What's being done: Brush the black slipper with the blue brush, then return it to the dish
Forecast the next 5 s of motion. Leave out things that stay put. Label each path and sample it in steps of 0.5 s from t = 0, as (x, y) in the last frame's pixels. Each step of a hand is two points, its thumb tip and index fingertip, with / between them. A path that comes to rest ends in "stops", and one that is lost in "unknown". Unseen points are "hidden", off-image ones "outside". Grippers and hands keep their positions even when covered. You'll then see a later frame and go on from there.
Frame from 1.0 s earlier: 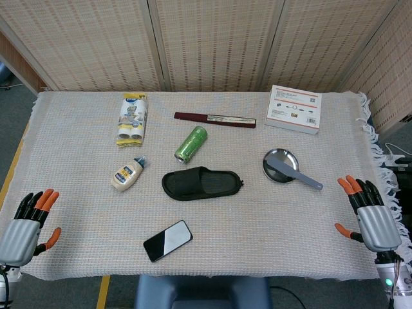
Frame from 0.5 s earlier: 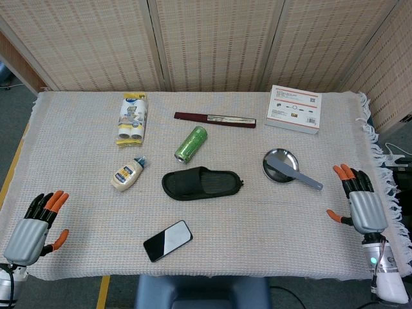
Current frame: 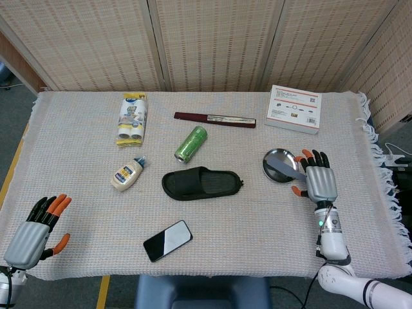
blue brush: (294, 173) (294, 173) (294, 173) (293, 174) (292, 175) (292, 177) (287, 174) (275, 170) (248, 173) (239, 176) (227, 182)
right robot hand: (293, 187)/(296, 158) (290, 179)/(294, 158) (287, 179)/(290, 159) (283, 181)/(286, 161) (281, 180)/(284, 163) (281, 179)/(283, 165) (277, 178)/(278, 164) (265, 174)/(264, 161) (239, 182)/(232, 165) (230, 184)/(223, 169) (216, 187)/(208, 174)

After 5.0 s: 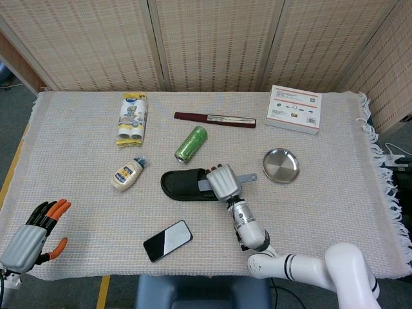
blue brush: (227, 182) (236, 179) (225, 185) (231, 183) (229, 184) (232, 180) (248, 171) (288, 168) (292, 169) (294, 163) (294, 162)
left robot hand: (66, 239)/(70, 203) (66, 239)/(70, 203) (66, 239)/(70, 203) (67, 239)/(71, 204) (68, 239)/(73, 204) (68, 239)/(72, 205) (69, 239)/(74, 204) (74, 241)/(79, 206) (72, 241)/(78, 205) (72, 240)/(78, 205) (68, 237)/(72, 202)
right robot hand: (216, 187)/(208, 174) (225, 186)/(218, 172) (214, 192)/(206, 178) (220, 190)/(213, 176) (218, 191)/(210, 177) (222, 187)/(215, 173) (239, 178)/(233, 161) (274, 174)/(273, 157) (281, 174)/(279, 156) (287, 172)/(281, 144) (304, 189)/(300, 155)

